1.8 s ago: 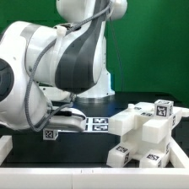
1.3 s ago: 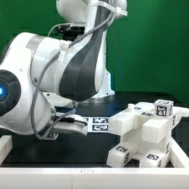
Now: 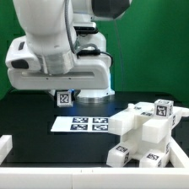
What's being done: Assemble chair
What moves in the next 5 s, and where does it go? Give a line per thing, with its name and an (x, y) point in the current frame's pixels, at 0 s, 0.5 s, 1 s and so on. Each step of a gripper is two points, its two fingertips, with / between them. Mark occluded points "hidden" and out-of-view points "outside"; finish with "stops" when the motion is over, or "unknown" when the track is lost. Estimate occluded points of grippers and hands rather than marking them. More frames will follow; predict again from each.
white tagged cube nut: (65, 98) (95, 83) (110, 78) (119, 83) (130, 93) (130, 96) (132, 98) (133, 100) (132, 101) (131, 101) (130, 101)
gripper: (58, 100)/(70, 100) (80, 88)/(93, 88) (102, 80)/(115, 80) (121, 88)/(135, 87) (121, 95)/(135, 95) (124, 99)/(137, 99) (124, 101)/(138, 101) (126, 104)/(139, 104) (125, 104)/(138, 105) (117, 105)/(145, 105) (122, 96)/(153, 95)

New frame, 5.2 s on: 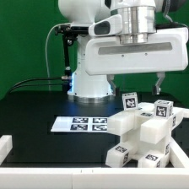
white tagged cube nut: (130, 101) (130, 101) (130, 101) (130, 102) (131, 102) (131, 103) (131, 103) (131, 103) (131, 104) (131, 105) (131, 106)
white chair assembly: (145, 133) (145, 133) (145, 134) (145, 134) (146, 134) (146, 134) (146, 134) (146, 135) (146, 135) (147, 135) (148, 136)
gripper: (120, 96)/(152, 94) (117, 101)/(148, 100) (126, 101)/(139, 102) (127, 102)/(138, 103) (129, 101)/(134, 104) (129, 101)/(135, 106) (122, 103)/(145, 106) (119, 104)/(150, 105) (127, 104)/(139, 105) (132, 105)/(137, 107) (131, 106)/(139, 108)

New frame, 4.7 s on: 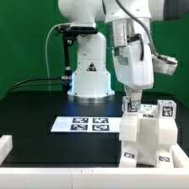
white tagged cube nut: (131, 105) (131, 106) (131, 106) (131, 105) (131, 105) (135, 105) (131, 107) (128, 109) (130, 108) (132, 109) (133, 109)
white chair assembly: (148, 136) (148, 136) (148, 136) (149, 136) (150, 136) (152, 136) (150, 136) (148, 137) (149, 137) (151, 137) (151, 137)
gripper: (133, 106)/(136, 108) (124, 105)/(145, 108) (114, 107)/(146, 107) (121, 106)/(138, 107) (126, 105)/(134, 107) (131, 105)/(132, 107) (126, 104)/(146, 108) (117, 106)/(148, 108) (124, 107)/(138, 108) (130, 106)/(137, 108) (129, 106)/(136, 109)

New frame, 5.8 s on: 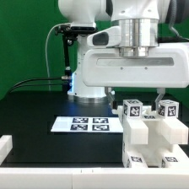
gripper: (118, 109)/(151, 110) (125, 109)/(146, 110) (133, 108)/(141, 110) (134, 109)/(138, 112) (124, 109)/(146, 114) (121, 109)/(154, 111) (128, 111)/(140, 112) (131, 111)/(136, 114) (133, 111)/(133, 114) (136, 111)/(132, 114) (140, 104)/(133, 110)

